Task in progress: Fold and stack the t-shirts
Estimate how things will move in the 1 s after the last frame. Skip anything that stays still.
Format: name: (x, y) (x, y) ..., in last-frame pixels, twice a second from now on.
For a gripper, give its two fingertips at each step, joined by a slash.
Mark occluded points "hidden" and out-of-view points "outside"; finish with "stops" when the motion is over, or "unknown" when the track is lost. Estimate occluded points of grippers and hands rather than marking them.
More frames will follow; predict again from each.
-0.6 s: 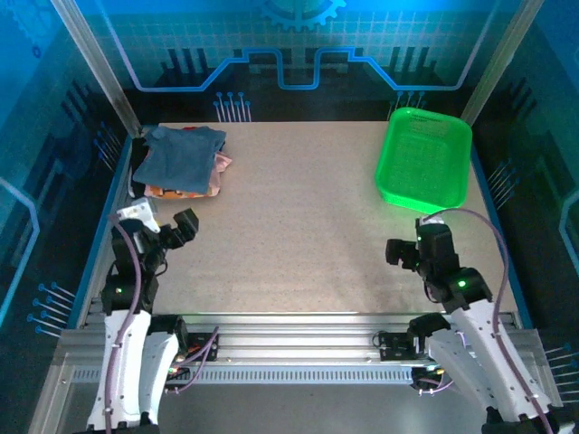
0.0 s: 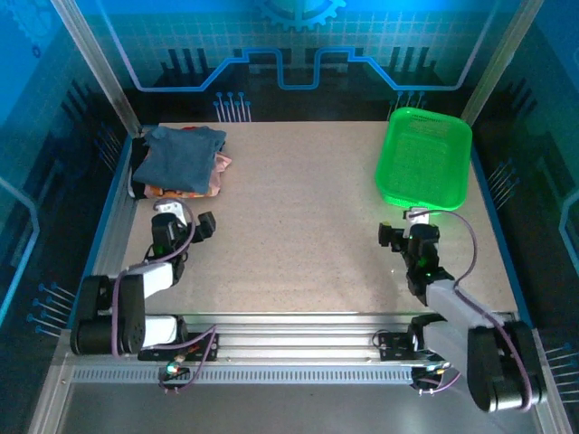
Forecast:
robot's left gripper: (178, 220)/(207, 214) (189, 206)/(217, 204) (189, 205)/(217, 204)
robot's right gripper: (388, 223)/(420, 224) (378, 193)/(409, 192) (378, 211)/(408, 209)

